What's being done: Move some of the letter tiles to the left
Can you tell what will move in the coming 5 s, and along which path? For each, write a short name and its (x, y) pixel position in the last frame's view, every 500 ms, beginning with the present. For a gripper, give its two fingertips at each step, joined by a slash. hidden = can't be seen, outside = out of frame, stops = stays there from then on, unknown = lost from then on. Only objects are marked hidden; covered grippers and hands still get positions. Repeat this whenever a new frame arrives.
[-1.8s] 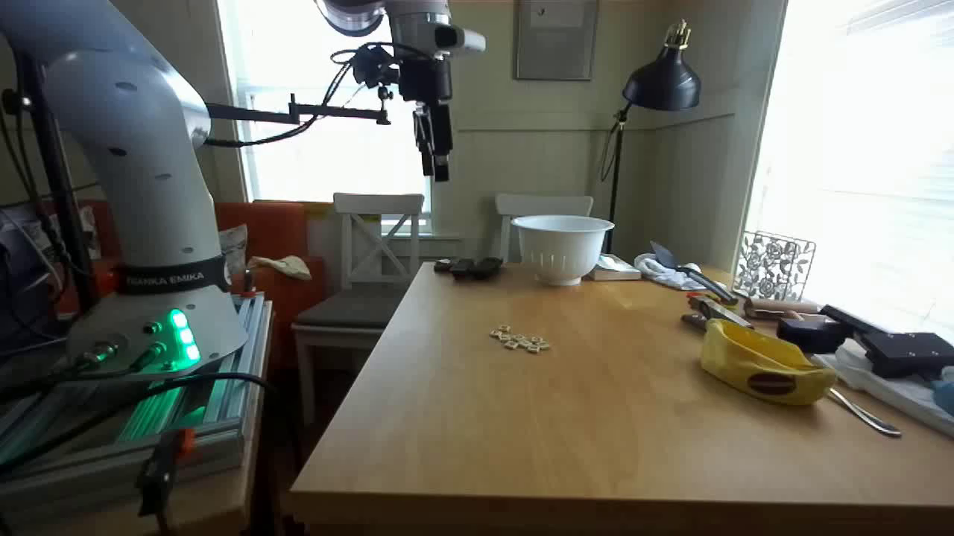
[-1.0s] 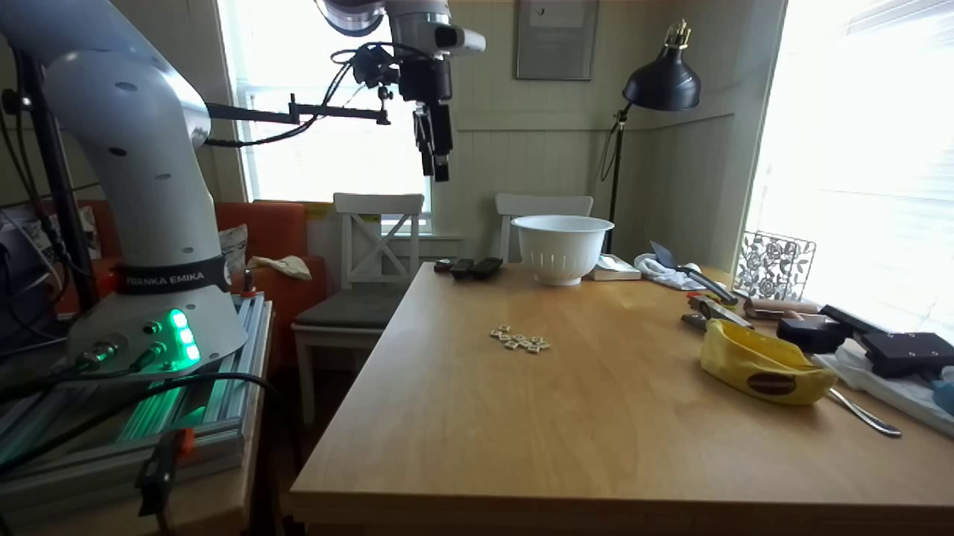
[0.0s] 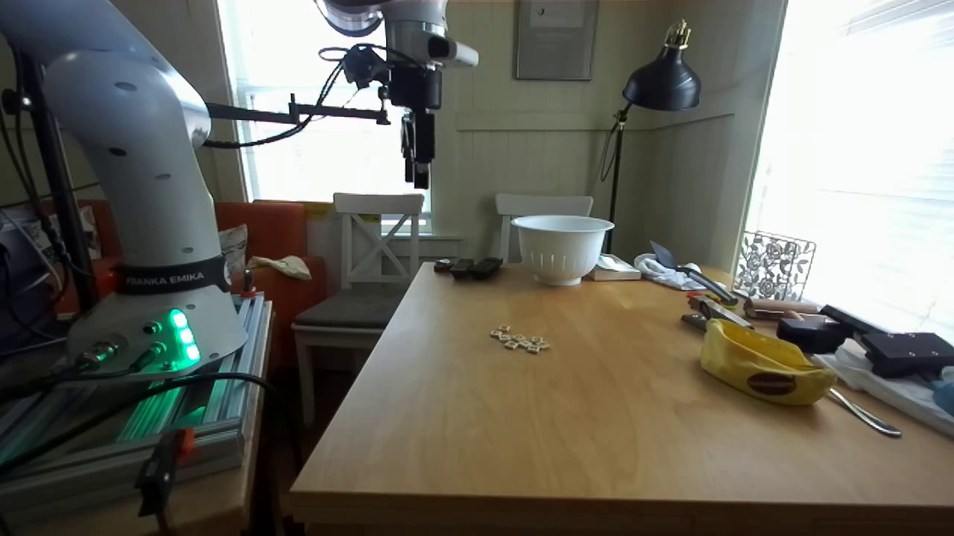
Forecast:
gripper: (424, 189)/(415, 183) (424, 189)/(415, 183) (424, 189)/(415, 183) (424, 189)/(415, 183) (421, 190)/(413, 184) (389, 196)/(390, 188) (445, 192)/(443, 181) (470, 199)/(467, 186) (474, 203)/(470, 190) (493, 230)/(481, 216) (483, 249)/(468, 238)

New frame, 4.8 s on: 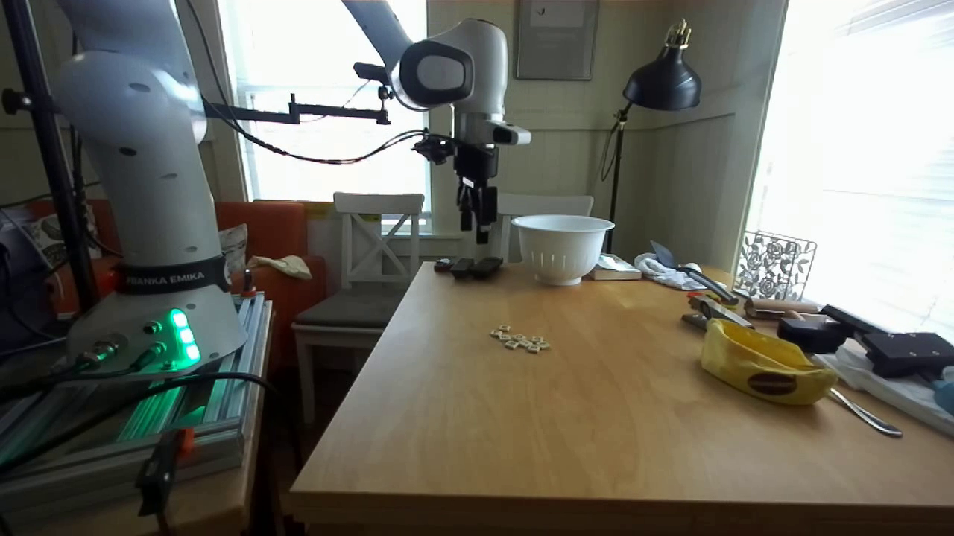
gripper: (484, 243)/(469, 231) (486, 249)/(471, 237) (497, 252)/(486, 237) (507, 260)/(499, 243) (521, 278)/(511, 261) (532, 299)/(527, 288) (534, 310)/(533, 308) (539, 318)/(539, 318) (538, 327)/(538, 327) (533, 332)/(533, 332) (534, 339)/(534, 339)

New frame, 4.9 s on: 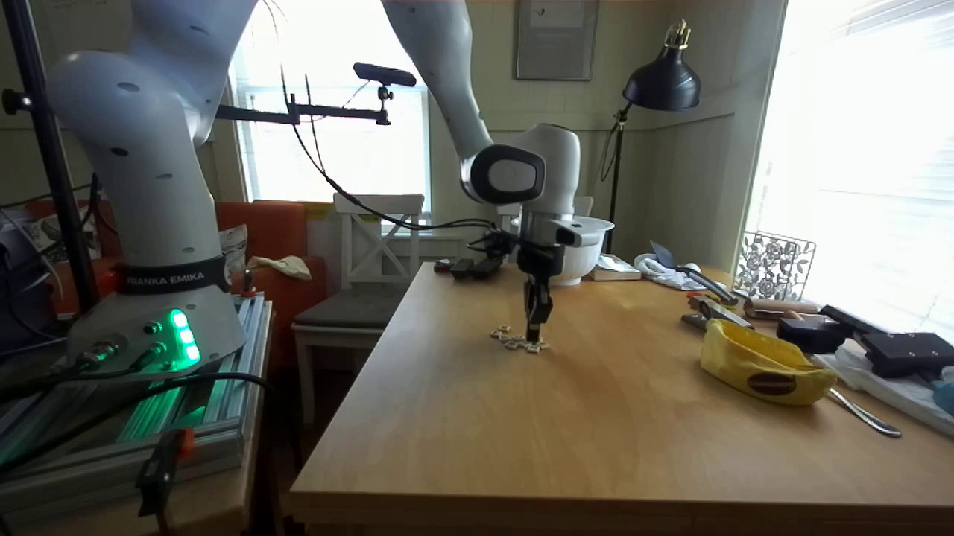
gripper: (533, 339)/(533, 339) (536, 336)/(536, 336) (534, 332)/(534, 332) (533, 329)/(533, 329) (532, 327)/(532, 327) (538, 319)/(538, 319) (532, 320)/(532, 320) (520, 331)/(520, 331) (514, 335)/(514, 335) (515, 336)/(515, 335) (526, 335)/(526, 335)

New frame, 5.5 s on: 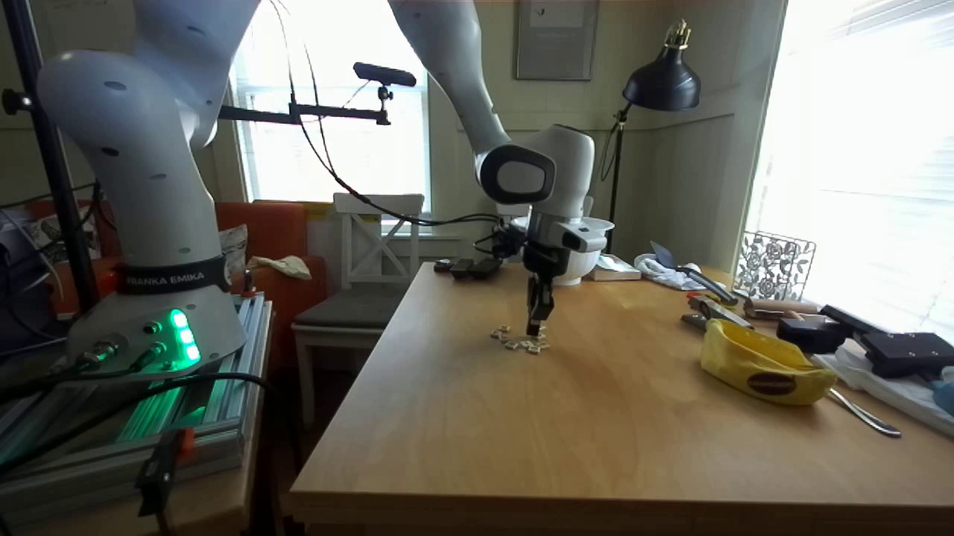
gripper: (533, 334)/(533, 333) (537, 333)/(537, 332) (540, 331)/(540, 331) (540, 330)/(540, 329) (540, 329)/(540, 329) (540, 329)/(540, 329) (550, 321)/(550, 321) (549, 314)/(549, 314) (539, 326)/(539, 325) (533, 333)/(533, 333) (534, 340)/(534, 340)

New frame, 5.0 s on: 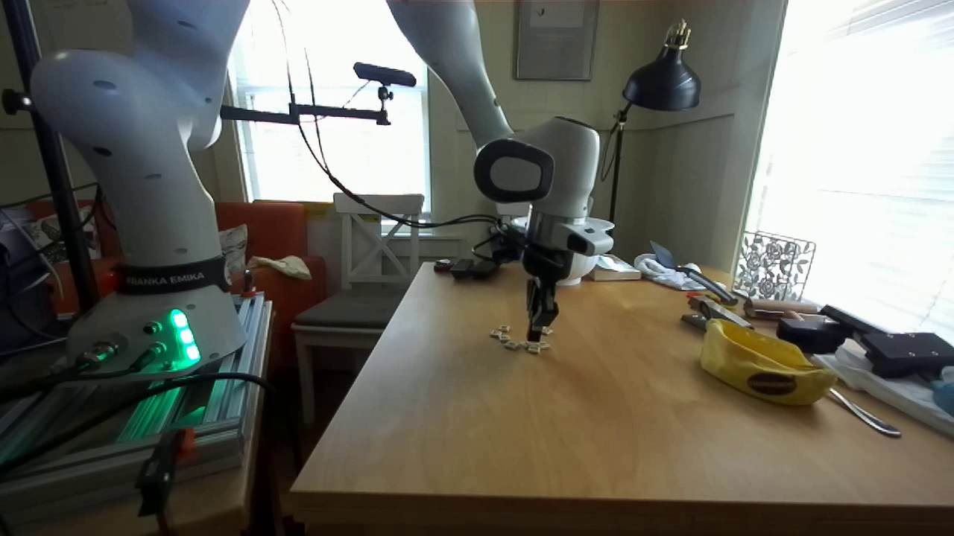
gripper: (534, 340)/(534, 340) (540, 343)/(540, 343) (541, 341)/(541, 341) (543, 339)/(543, 338) (545, 337)/(545, 337) (548, 336)/(548, 336) (550, 335)/(550, 335) (550, 333)/(550, 333) stops

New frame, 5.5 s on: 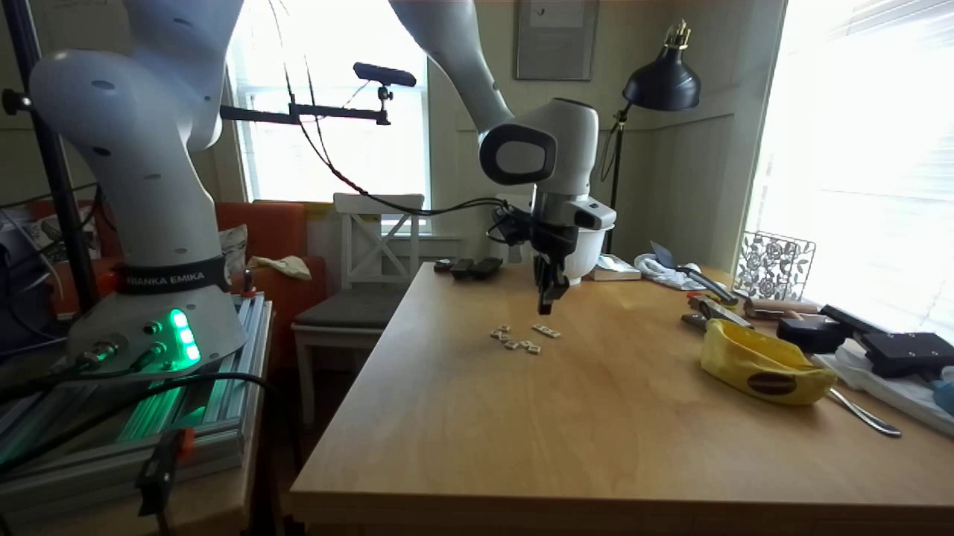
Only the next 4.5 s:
letter tile: (532, 351) (532, 351) (532, 351) (532, 351) (532, 351) (536, 350) (544, 348) (549, 346) stops
gripper: (545, 313)/(545, 313) (538, 321)/(538, 321) (536, 328)/(536, 328) (533, 336)/(533, 336) (530, 346)/(530, 346) (537, 349)/(537, 348) (545, 346)/(545, 345) (549, 344)/(549, 344) stops

